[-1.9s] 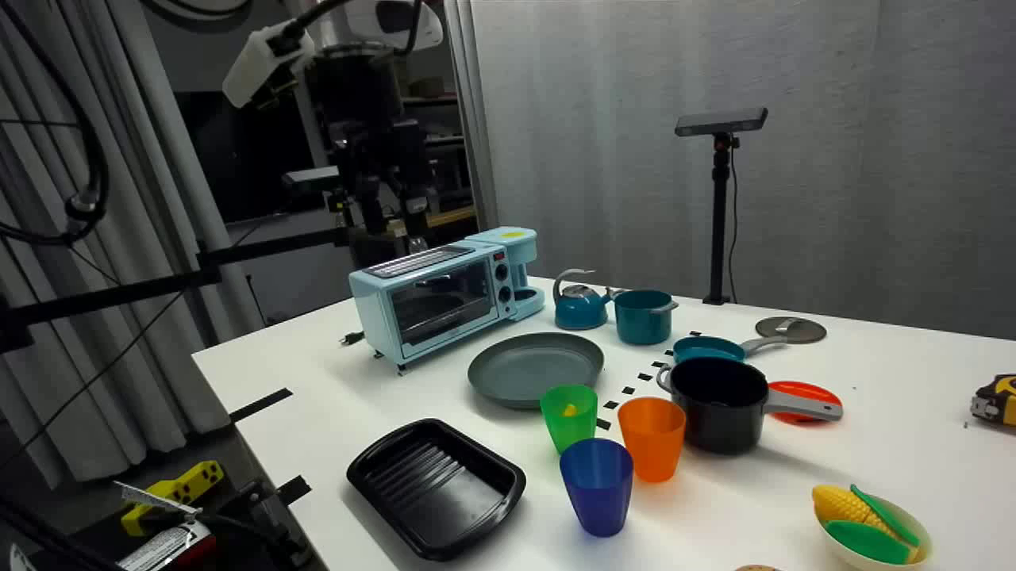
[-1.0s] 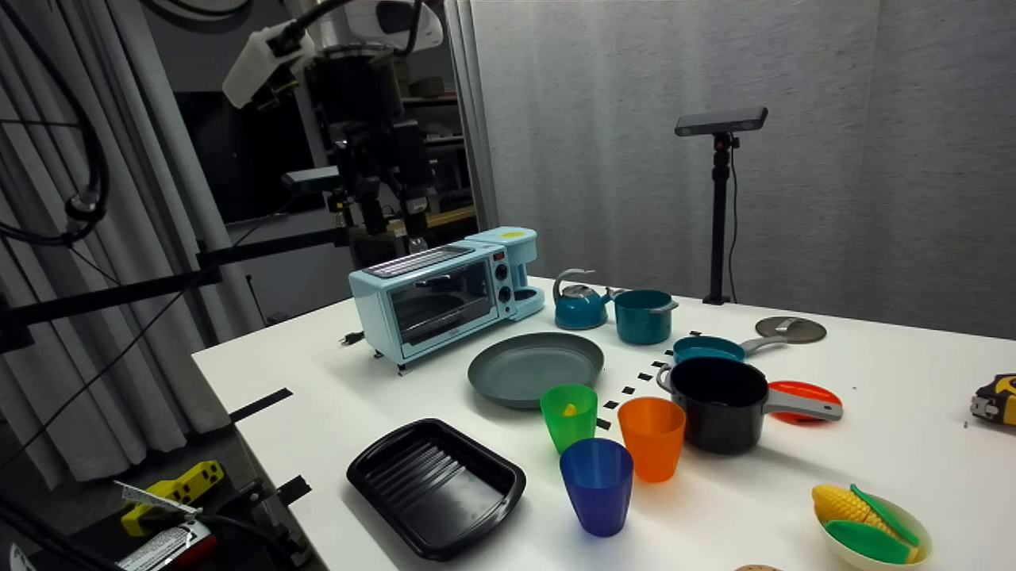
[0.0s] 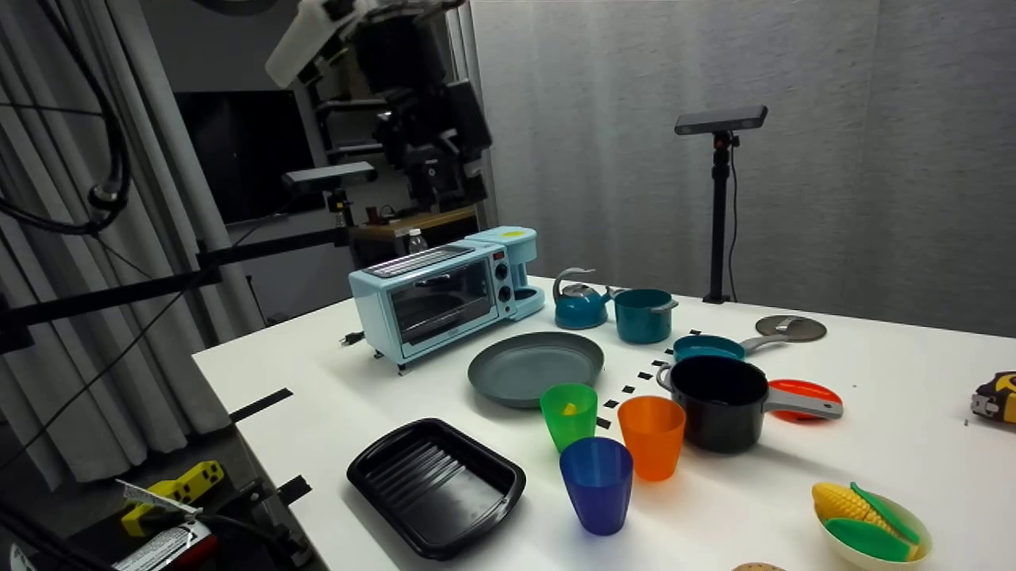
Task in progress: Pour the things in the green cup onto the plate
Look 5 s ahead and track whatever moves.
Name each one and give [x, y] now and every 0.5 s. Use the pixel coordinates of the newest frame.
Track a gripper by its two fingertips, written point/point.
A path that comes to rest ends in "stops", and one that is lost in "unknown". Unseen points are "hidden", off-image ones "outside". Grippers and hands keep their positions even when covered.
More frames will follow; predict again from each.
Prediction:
gripper: [474, 205]/[429, 208] [621, 160]/[550, 176] [622, 162]/[551, 178] [583, 227]/[520, 230] [555, 297]/[496, 289] [553, 304]/[494, 296] [549, 365]/[492, 353] [556, 398]/[502, 387] [581, 415]/[528, 403] [596, 416]/[543, 403] [596, 411]/[554, 401]

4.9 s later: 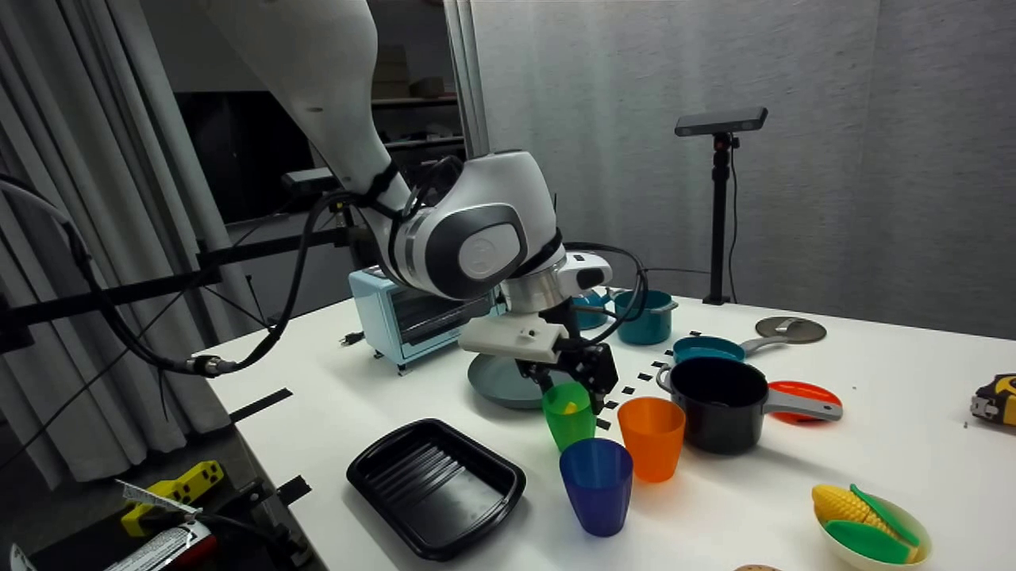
green plastic cup: [570, 419] [570, 386] [570, 353] [568, 321] [550, 315] [554, 316] [561, 312] [560, 314] [559, 314] [554, 305] [557, 295]
yellow toy fry: [570, 412] [570, 384] [571, 356] [570, 329] [552, 324] [558, 324] [564, 320] [564, 322] [562, 322] [557, 312] [560, 301]
gripper: [596, 411]/[553, 401] [604, 408]/[559, 402] [617, 355]/[566, 360] [589, 300]/[543, 315] [562, 294]/[524, 314] [563, 294]/[534, 320] [565, 290]/[538, 317] [565, 292]/[537, 319] [564, 293]/[536, 320] [553, 284]/[531, 309] [552, 281]/[542, 305]

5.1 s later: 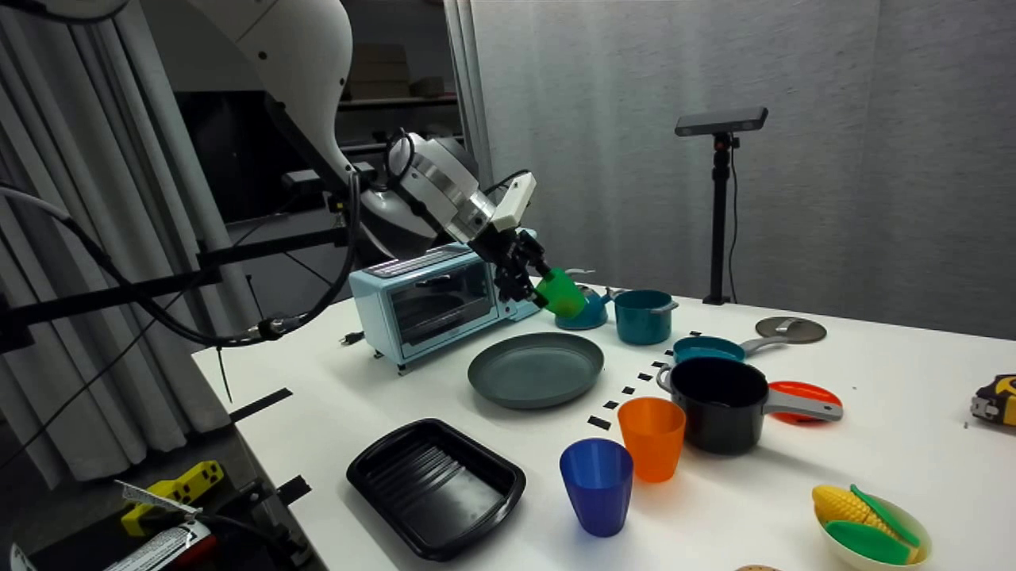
green plastic cup: [559, 293] [569, 265] [568, 247] [569, 243] [571, 238] [572, 234] [574, 233] [582, 237] [587, 252] [592, 272] [598, 301]
yellow toy fry: [562, 300] [572, 272] [571, 255] [553, 295] [534, 335] [517, 366] [508, 364] stops
yellow toy fry: hidden hidden hidden hidden hidden [543, 291] [543, 344] [540, 356] stops
gripper: [552, 280]/[545, 303] [555, 258]/[559, 277] [552, 245]/[560, 262] [549, 257]/[558, 275] [554, 239]/[566, 259] [553, 231]/[566, 252] [555, 231]/[568, 251] [568, 229]/[573, 257] [577, 228]/[568, 262] [596, 252]/[572, 286] [612, 295]/[577, 320]

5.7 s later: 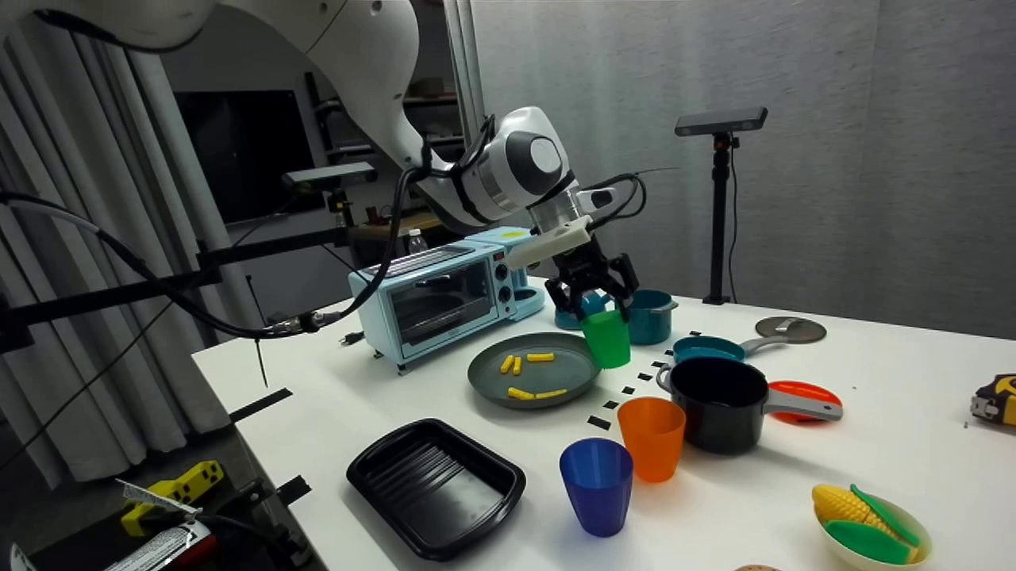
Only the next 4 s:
green plastic cup: [606, 339] [625, 343] [624, 349] [623, 349] [639, 357] [631, 369] stops
gripper: [627, 322]/[589, 331] [647, 332]/[612, 334] [644, 339]/[610, 338] [641, 338]/[609, 337] [646, 336]/[605, 335] [647, 336]/[605, 335] [651, 320]/[609, 323] [637, 287]/[597, 293] [586, 254]/[548, 264]

